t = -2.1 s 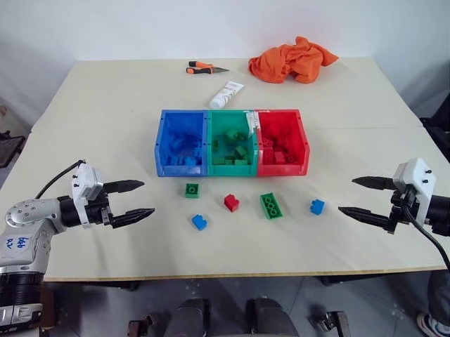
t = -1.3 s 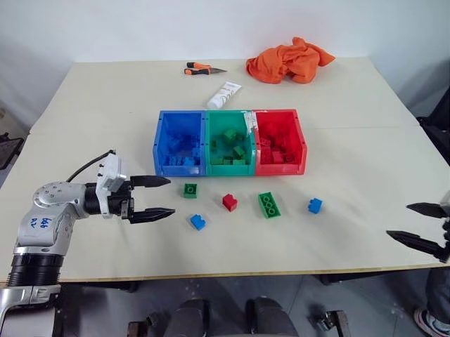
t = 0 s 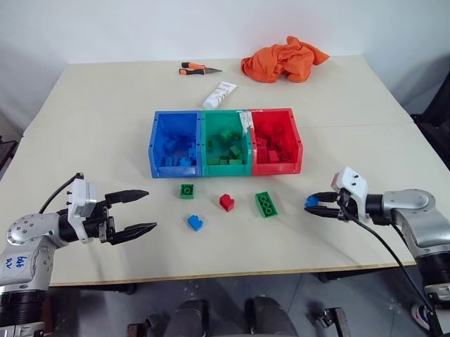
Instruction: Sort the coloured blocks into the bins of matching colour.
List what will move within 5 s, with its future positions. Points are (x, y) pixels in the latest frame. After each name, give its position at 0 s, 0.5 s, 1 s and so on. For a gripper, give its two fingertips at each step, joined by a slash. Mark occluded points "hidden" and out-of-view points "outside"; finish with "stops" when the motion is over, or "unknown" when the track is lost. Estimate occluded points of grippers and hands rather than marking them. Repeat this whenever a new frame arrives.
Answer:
small blue block: (311, 202) (285, 154) (192, 128) (173, 133) (172, 144) (174, 150) (176, 150) (178, 150) (179, 150) (175, 150) (171, 150)
long green block: (266, 204) (264, 204) (258, 204) (260, 204) (264, 205) (268, 205) (270, 206) (271, 206) (271, 208) (266, 177) (245, 135)
left gripper: (149, 193)/(157, 224) (153, 184)/(161, 216) (164, 181)/(173, 212) (165, 180)/(176, 210) (167, 178)/(177, 209) (168, 177)/(177, 207) (168, 177)/(177, 207) (166, 183)/(176, 213) (166, 183)/(176, 213) (167, 180)/(177, 210) (169, 178)/(180, 209)
right gripper: (309, 197)/(304, 209) (289, 147)/(277, 161) (195, 121)/(182, 134) (206, 131)/(195, 148) (254, 150)/(245, 174) (301, 173)/(291, 201) (307, 188)/(297, 213) (272, 188)/(261, 209) (269, 194)/(259, 210) (263, 165)/(253, 174) (250, 121)/(238, 136)

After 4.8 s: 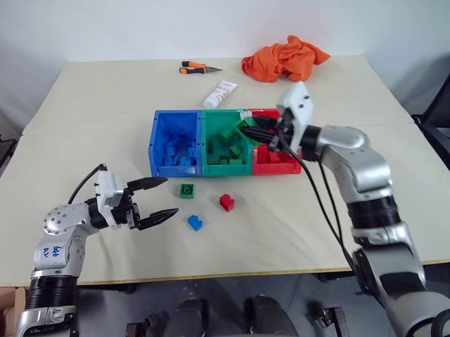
small blue block: (170, 150) (173, 149) (176, 148) (176, 149) (174, 149) (173, 149) (172, 150) (175, 148) (172, 149) (176, 150) (181, 150)
long green block: (252, 131) (236, 140) (230, 143) (229, 142) (227, 142) (226, 142) (224, 143) (228, 142) (225, 142) (228, 143) (233, 143)
small red block: (226, 202) (229, 202) (231, 202) (231, 201) (241, 188) (267, 155) (292, 122) (284, 143) (277, 144) (281, 144) (287, 145)
left gripper: (168, 179)/(179, 209) (171, 177)/(181, 208) (168, 175)/(177, 206) (168, 174)/(176, 205) (169, 176)/(179, 207) (169, 176)/(179, 206) (169, 176)/(179, 206) (174, 172)/(184, 203) (157, 189)/(167, 220) (160, 199)/(173, 230) (169, 206)/(186, 237)
right gripper: (250, 118)/(239, 128) (248, 124)/(237, 149) (302, 167)/(292, 197) (294, 187)/(288, 218) (254, 173)/(249, 200) (273, 144)/(263, 165) (292, 115)/(277, 130) (296, 114)/(278, 136) (330, 165)/(321, 195) (331, 173)/(327, 205) (322, 169)/(319, 201)

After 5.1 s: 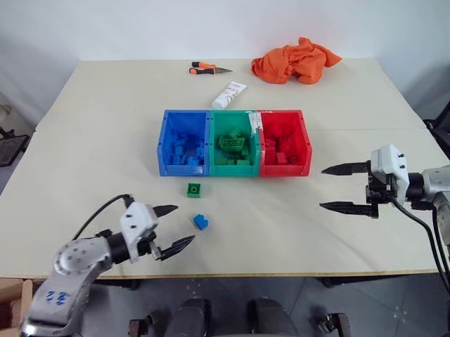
small blue block: (200, 222) (202, 222) (205, 223) (202, 163) (194, 137) (190, 147) (189, 147) (189, 147) (189, 146) (192, 146) (195, 146)
square green block: (193, 190) (195, 190) (198, 189) (198, 189) (198, 189) (196, 189) (196, 189) (194, 187) (196, 185) (206, 184) (223, 168)
left gripper: (179, 206)/(195, 236) (197, 210)/(208, 231) (216, 213)/(221, 226) (208, 150)/(216, 163) (195, 128)/(211, 133) (180, 143)/(197, 168) (129, 192)/(141, 219) (153, 187)/(167, 212) (197, 179)/(212, 197) (204, 183)/(215, 193) (221, 168)/(230, 174)
right gripper: (321, 172)/(319, 204) (325, 175)/(321, 207) (329, 178)/(322, 211) (330, 174)/(321, 206) (340, 156)/(325, 188) (340, 154)/(327, 186) (340, 162)/(330, 194) (337, 163)/(328, 195) (339, 166)/(327, 198) (341, 164)/(328, 196) (345, 163)/(330, 194)

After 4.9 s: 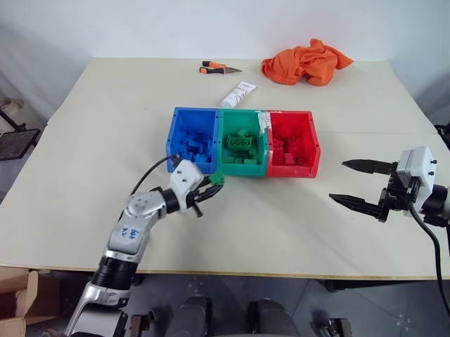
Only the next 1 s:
square green block: (217, 178) (248, 127) (244, 136)
left gripper: (214, 178)/(224, 185) (245, 124)/(258, 132) (232, 133)/(243, 155)
right gripper: (342, 164)/(328, 194) (356, 163)/(337, 194) (358, 158)/(340, 189)

